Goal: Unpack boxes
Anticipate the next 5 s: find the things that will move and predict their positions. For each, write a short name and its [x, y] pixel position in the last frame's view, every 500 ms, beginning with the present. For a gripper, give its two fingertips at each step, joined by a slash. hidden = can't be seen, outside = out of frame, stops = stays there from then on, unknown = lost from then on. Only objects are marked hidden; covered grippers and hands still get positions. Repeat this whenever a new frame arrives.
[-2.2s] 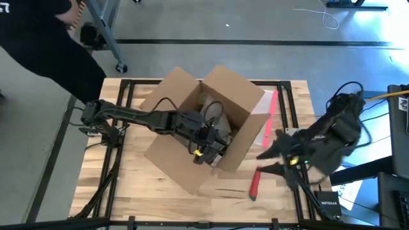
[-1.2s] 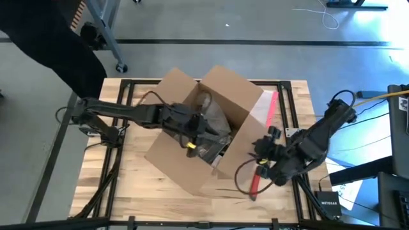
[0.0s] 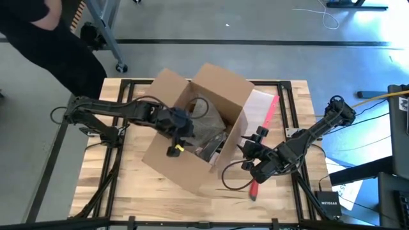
cardboard box: [198, 128] [194, 129] [192, 129] [192, 127] [192, 125] [192, 122] [192, 117] [195, 118] [196, 118] [196, 115] [195, 113]
translucent bubble wrap sheet: [206, 124] [203, 125] [199, 125] [199, 125] [198, 125] [197, 124] [195, 121] [194, 121] [194, 120] stops
robot's left gripper: [194, 137]/[192, 145] [191, 139]/[188, 148] [188, 134]/[185, 143] [176, 141]/[172, 150] [175, 146]/[172, 155] [178, 151]/[177, 154] [186, 152]/[186, 153] [188, 157]/[188, 158] [190, 158]/[189, 159] [190, 157]/[190, 158] [192, 152]/[192, 153]
robot's right gripper: [238, 144]/[241, 137] [235, 148]/[239, 140] [235, 151]/[239, 141] [235, 153]/[239, 140] [236, 159]/[239, 146] [235, 164]/[238, 149] [206, 136]/[211, 121] [193, 126]/[197, 112] [191, 114]/[196, 101] [196, 103]/[196, 101] [197, 109]/[197, 109]

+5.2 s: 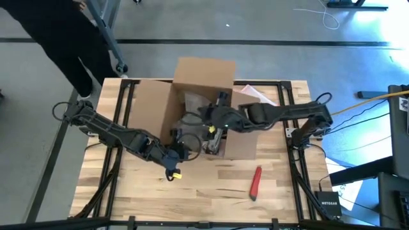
cardboard box: [195, 112] [197, 113] [200, 114] [199, 113] [193, 112] [177, 110] [167, 110] [162, 111] stops
translucent bubble wrap sheet: [195, 117] [196, 119] [198, 122] [199, 118] [203, 110] [215, 96] [227, 94] [229, 93] [231, 96] [242, 98] [258, 97]
robot's left gripper: [192, 151]/[192, 152] [192, 152]/[192, 153] [194, 155]/[194, 156] [193, 154]/[193, 156] [193, 152]/[193, 153] [181, 146]/[181, 147] [173, 146]/[173, 147] [168, 149]/[169, 150] [165, 153]/[166, 154] stops
robot's right gripper: [199, 108]/[199, 108] [195, 117]/[196, 105] [198, 107]/[199, 96] [196, 106]/[196, 106] [201, 101]/[201, 101] [227, 78]/[227, 78] [262, 60]/[262, 60] [270, 65]/[270, 65] [265, 79]/[265, 79] [268, 89]/[269, 89] [267, 92]/[272, 89]

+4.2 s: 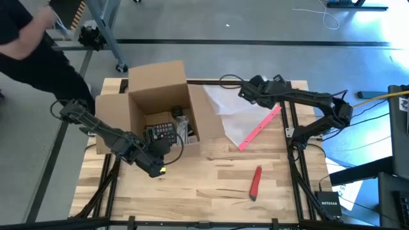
translucent bubble wrap sheet: [233, 98] [248, 98] [260, 98] [258, 102] [256, 106] [256, 107] [256, 107] [257, 107] [262, 120] stops
white pouch with pink edge: [248, 117] [248, 117] [248, 117] [248, 117] [248, 117] [248, 117] [248, 117] [250, 118] [257, 130] [252, 137] [251, 138]
robot's right gripper: [266, 84]/[266, 84] [269, 91]/[271, 90] [263, 93]/[270, 88] [235, 97]/[241, 92] [246, 121]/[250, 114] [250, 146]/[250, 138] [250, 137]/[251, 131] [248, 135]/[248, 135] [254, 142]/[254, 142] [257, 140]/[257, 140] [264, 149]/[264, 149]

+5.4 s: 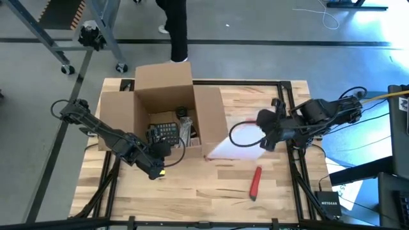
cardboard box: [164, 112] [164, 112] [164, 112] [167, 114] [175, 115] [181, 112] [180, 111] [179, 111] [176, 110] [173, 110] [171, 110]
white pouch with pink edge: [243, 140] [263, 101] [255, 119] [249, 131] stops
robot's left gripper: [168, 152]/[168, 153] [168, 152]/[168, 153] [168, 152]/[168, 153] [168, 152]/[168, 153] [177, 157]/[177, 158] [182, 152]/[182, 153] [182, 153]/[182, 154] [182, 153]/[182, 154] [182, 152]/[182, 153] [179, 153]/[180, 161] [181, 152]/[182, 163]
robot's right gripper: [257, 125]/[257, 125] [261, 87]/[261, 87] [248, 132]/[248, 132] [248, 148]/[250, 145] [237, 142]/[240, 131] [230, 142]/[234, 131] [220, 149]/[222, 137] [203, 162]/[203, 150] [201, 149]/[201, 148] stops

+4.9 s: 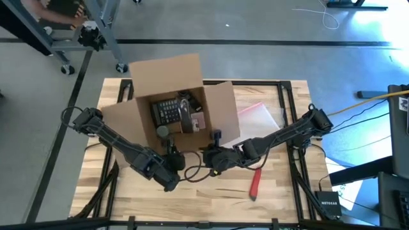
cardboard box: [171, 110] [172, 108] [173, 107] [171, 107] [171, 107] [173, 107] [174, 106] [175, 107] [178, 108] [183, 124] [185, 127]
robot's left gripper: [180, 154]/[180, 165] [172, 139]/[175, 150] [150, 103]/[156, 112] [144, 95]/[147, 103] [133, 90]/[135, 97] [139, 93]/[142, 99] [139, 91]/[142, 97] [149, 88]/[153, 94] [152, 95]/[153, 95] [157, 105]/[157, 105] [158, 108]/[158, 109]
robot's right gripper: [200, 148]/[200, 148] [200, 147]/[200, 147] [200, 148]/[200, 147] [199, 148]/[199, 147] [199, 148]/[199, 147] [199, 147]/[199, 147] [199, 147]/[199, 147] [199, 147]/[199, 147] [200, 149]/[201, 144] [186, 156]/[188, 148] [170, 154]/[172, 146]

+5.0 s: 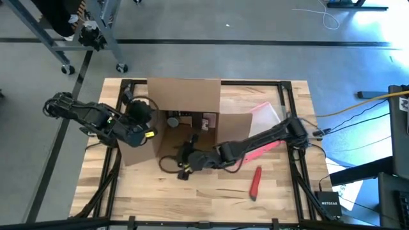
translucent bubble wrap sheet: [257, 117] [254, 114] [252, 113] [250, 112] stops
robot's left gripper: [158, 108]/[158, 109] [158, 117]/[158, 117] [160, 123]/[160, 123] [160, 124]/[160, 124] [161, 124]/[161, 125] stops
robot's right gripper: [170, 154]/[172, 146] [182, 136]/[188, 130] [184, 127]/[194, 121] [185, 120]/[193, 117] [188, 110]/[196, 107] [174, 109]/[180, 104] [171, 120]/[171, 120] [177, 130]/[178, 129] [187, 122]/[187, 114] [188, 118]/[187, 110] [187, 112]/[186, 104]

